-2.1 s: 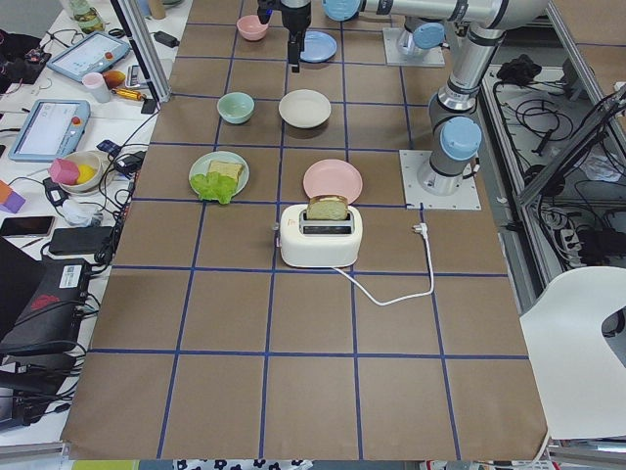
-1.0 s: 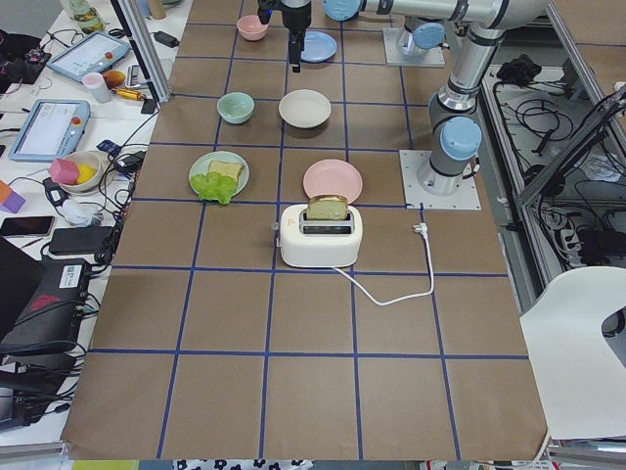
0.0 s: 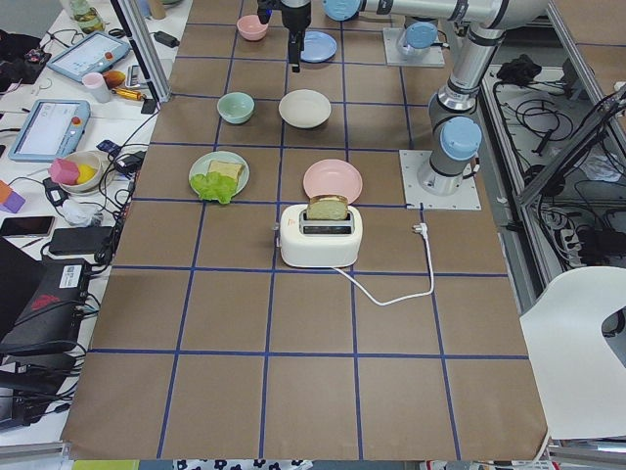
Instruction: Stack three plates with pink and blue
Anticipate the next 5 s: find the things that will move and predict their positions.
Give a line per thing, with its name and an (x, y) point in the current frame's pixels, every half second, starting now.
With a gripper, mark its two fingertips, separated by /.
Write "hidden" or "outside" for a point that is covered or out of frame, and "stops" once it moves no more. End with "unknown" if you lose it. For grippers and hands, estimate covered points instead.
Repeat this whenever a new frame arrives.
robot's right gripper: (302, 8)/outside (307, 17)/(309, 5) (309, 24)/(312, 12) (312, 35)/(314, 23) (315, 37)/(317, 25) (315, 41)/(317, 29) (317, 42)/(319, 34) (319, 38)/(320, 36) (320, 36)/(321, 35) stops

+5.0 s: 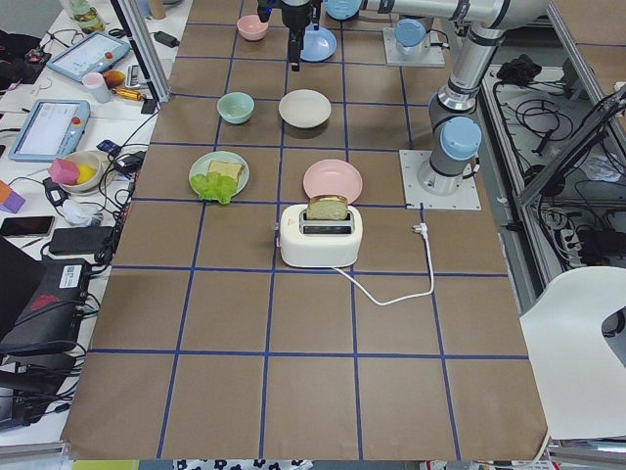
pink plate: (333, 182) (333, 182) (333, 182) (333, 182) (333, 182) (333, 182) (333, 181) (325, 159) (310, 126) (311, 103) (310, 99)
blue plate: (314, 44) (314, 44) (314, 44) (314, 44) (313, 43) (312, 42) (310, 38) (308, 34) stops
robot's left gripper: (296, 71)/(300, 52) (296, 72)/(300, 52) (308, 85)/(312, 66) (329, 130)/(331, 112) (336, 160)/(338, 143) (338, 164)/(339, 156) (338, 162)/(338, 161) (325, 150)/(325, 149) (316, 109)/(316, 108) (318, 84)/(318, 83) (318, 77)/(318, 76)
robot's right gripper: (319, 32)/(319, 31) (318, 29)/(318, 29) (318, 29)/(318, 28) (318, 28)/(318, 28) (318, 28)/(318, 28) (318, 28)/(318, 27) (316, 23)/(317, 22) stops

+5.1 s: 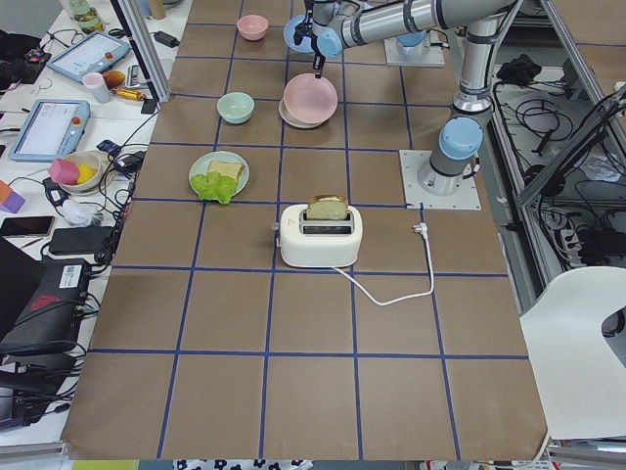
blue plate: (306, 34) (305, 35) (305, 37) (304, 47) (305, 65) (305, 83) (306, 95) (306, 98) (306, 101) stops
robot's left gripper: (318, 79)/(318, 78) (316, 80)/(316, 78) (305, 69)/(308, 57) (305, 61)/(306, 43) stops
robot's right gripper: (314, 20)/(314, 20) (314, 20)/(314, 20) (313, 20)/(313, 20) (315, 32)/(315, 32) (318, 57)/(319, 56) (315, 74)/(316, 73) (317, 80)/(317, 80) (317, 83)/(317, 82) (314, 84)/(317, 81) (299, 73)/(304, 65) (284, 41)/(287, 30)

